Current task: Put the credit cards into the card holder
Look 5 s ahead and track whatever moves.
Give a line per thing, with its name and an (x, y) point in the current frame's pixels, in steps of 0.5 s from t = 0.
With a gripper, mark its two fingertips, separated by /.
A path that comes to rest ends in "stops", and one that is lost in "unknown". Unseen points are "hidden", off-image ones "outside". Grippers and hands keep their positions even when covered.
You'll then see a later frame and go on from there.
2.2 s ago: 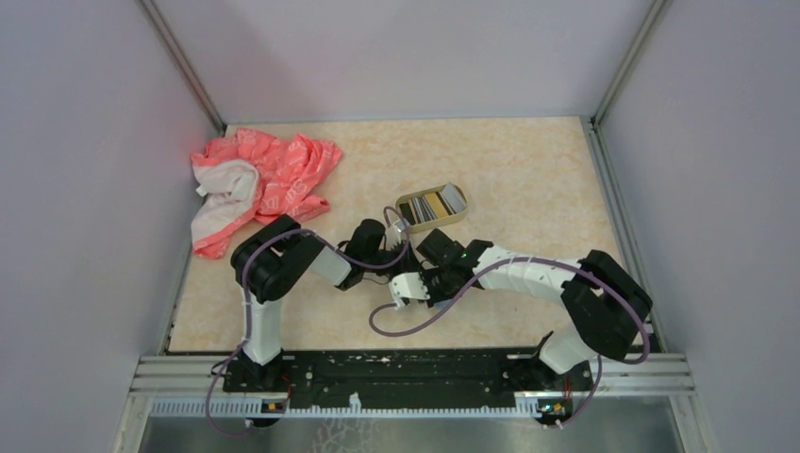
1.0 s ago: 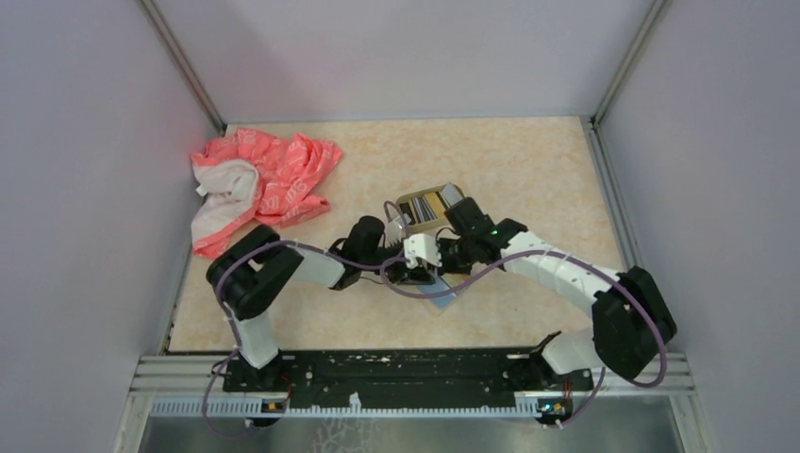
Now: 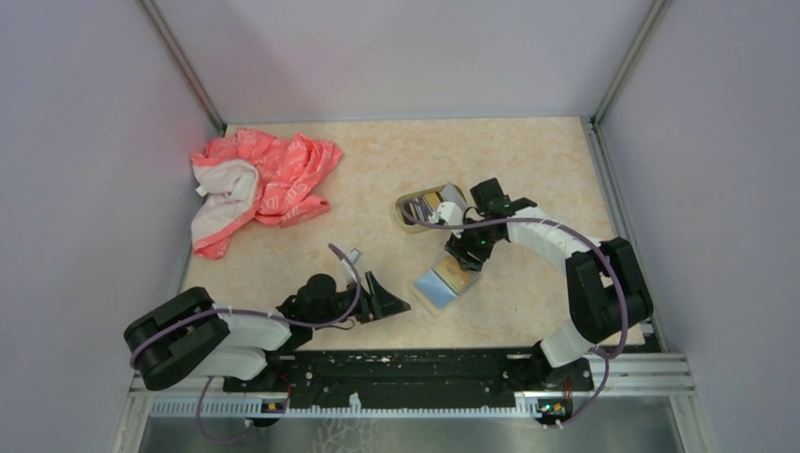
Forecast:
beige folding card holder: (446, 283) (446, 283) (446, 283) (453, 276) (458, 270) (460, 268) (462, 265) (462, 261) stops
robot's left gripper: (398, 310)/(409, 306) (416, 318)/(427, 311) (430, 305)/(437, 299) (450, 283)/(459, 281) (453, 277)/(459, 276) (456, 274)/(459, 274) (456, 274)/(459, 274) (457, 268)/(457, 268) (459, 265)/(459, 265) (451, 261)/(452, 261) (455, 252)/(456, 251)
robot's right gripper: (463, 267)/(469, 251) (466, 267)/(470, 257) (465, 267)/(470, 257) (474, 246)/(482, 235) (477, 244)/(485, 235) (480, 249)/(483, 245) (481, 248)/(481, 248) (473, 242)/(474, 242) (466, 248)/(466, 248) stops

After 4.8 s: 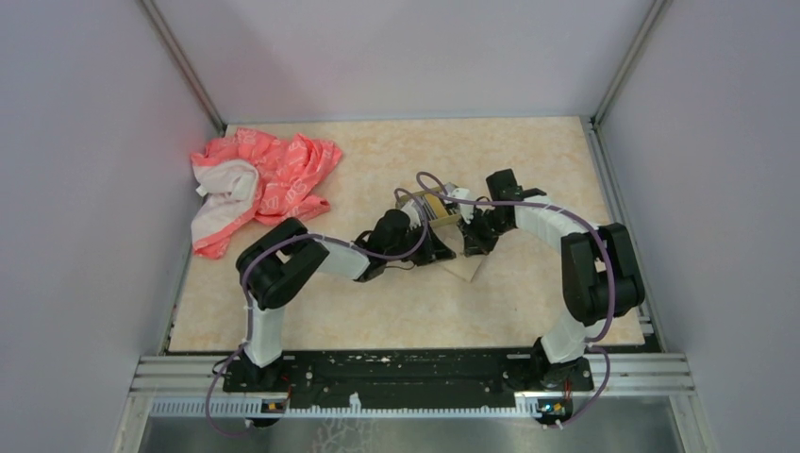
robot's right gripper: (465, 254)/(465, 254) (466, 249)/(466, 249) (468, 246)/(469, 244) (470, 241)/(475, 233) (470, 242)/(473, 238) (470, 243)/(473, 239) (470, 239)/(473, 235) (472, 237)/(473, 236) (472, 239)/(472, 239) (465, 246)/(465, 246) (462, 243)/(462, 242)

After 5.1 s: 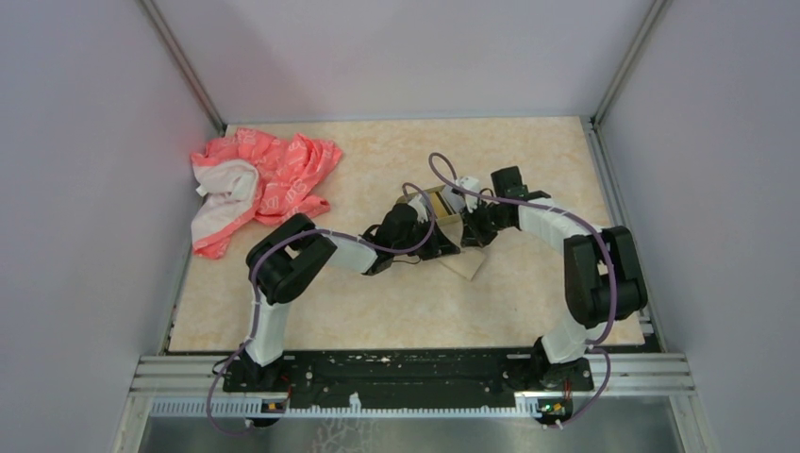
robot's right gripper: (461, 244)/(461, 244) (460, 246)/(461, 246) (461, 248)/(462, 248) (461, 249)/(462, 248) (460, 249)/(460, 249) (460, 250)/(461, 250) (461, 251)/(461, 250) (461, 251)/(462, 251) (469, 257)/(470, 257) (469, 257)/(469, 256) (470, 263)/(478, 250)

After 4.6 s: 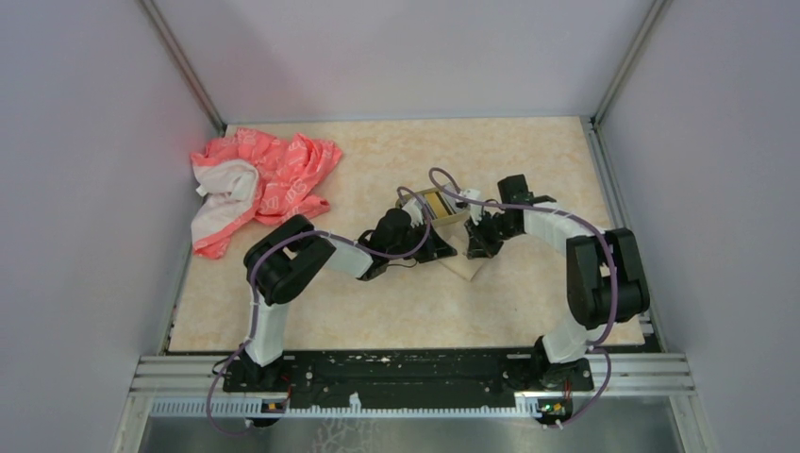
robot's right gripper: (468, 257)/(468, 257) (470, 258)/(481, 242) (468, 252)/(477, 240) (466, 243)/(473, 235) (468, 242)/(471, 239) (469, 241)/(469, 241) (468, 246)/(470, 243) (470, 244)/(472, 243) (473, 239)/(473, 239) stops

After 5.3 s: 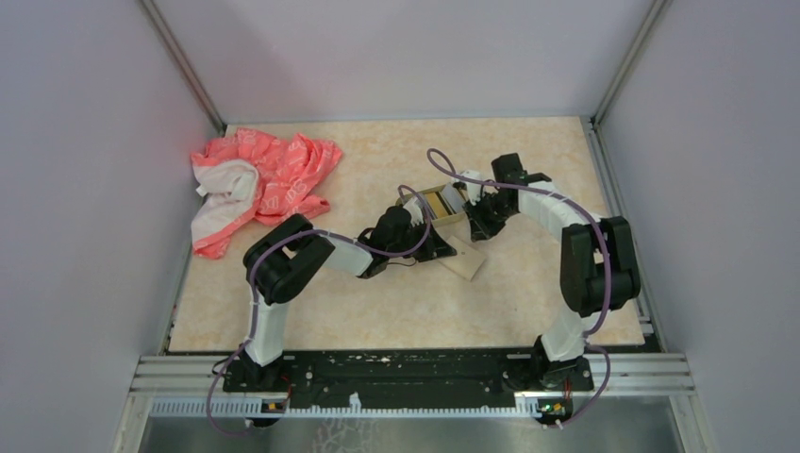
robot's right gripper: (473, 239)/(474, 237) (474, 238)/(474, 237) (466, 245)/(467, 244) (465, 249)/(465, 248) stops

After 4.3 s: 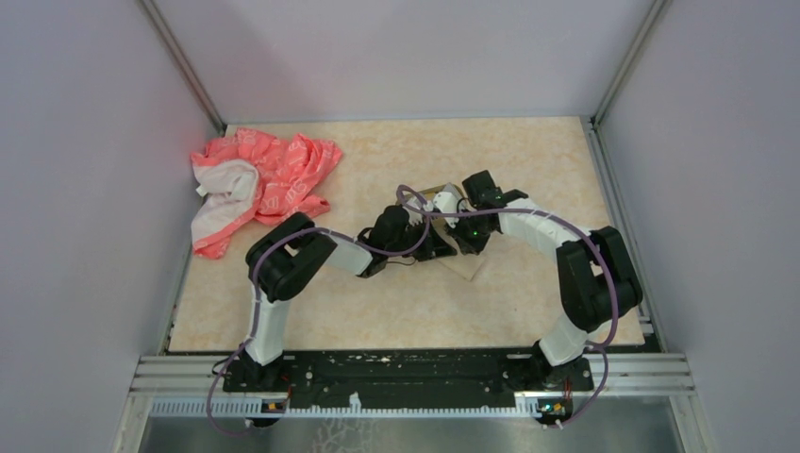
beige folding card holder: (464, 258) (464, 258) (464, 258) (464, 258) (464, 258) (464, 258) (464, 258) (464, 258) (465, 266) (468, 278) (472, 282)
robot's left gripper: (455, 253)/(455, 253) (454, 252)/(454, 252) (453, 252)/(453, 252) (451, 254)/(451, 254) (450, 257)/(450, 257) (439, 269)/(439, 269) (434, 269)/(434, 269) (436, 265)/(436, 265) (448, 253)/(448, 253) (453, 252)/(453, 252) (436, 241)/(439, 243)
robot's right gripper: (463, 253)/(463, 252) (463, 254)/(463, 253) (463, 255)/(463, 254) (463, 255)/(463, 254) (463, 256)/(463, 255) (462, 256)/(462, 256) (462, 256)/(463, 255) (462, 256)/(462, 256) (462, 256)/(462, 255) (467, 279)/(469, 272) (468, 276)/(470, 255)

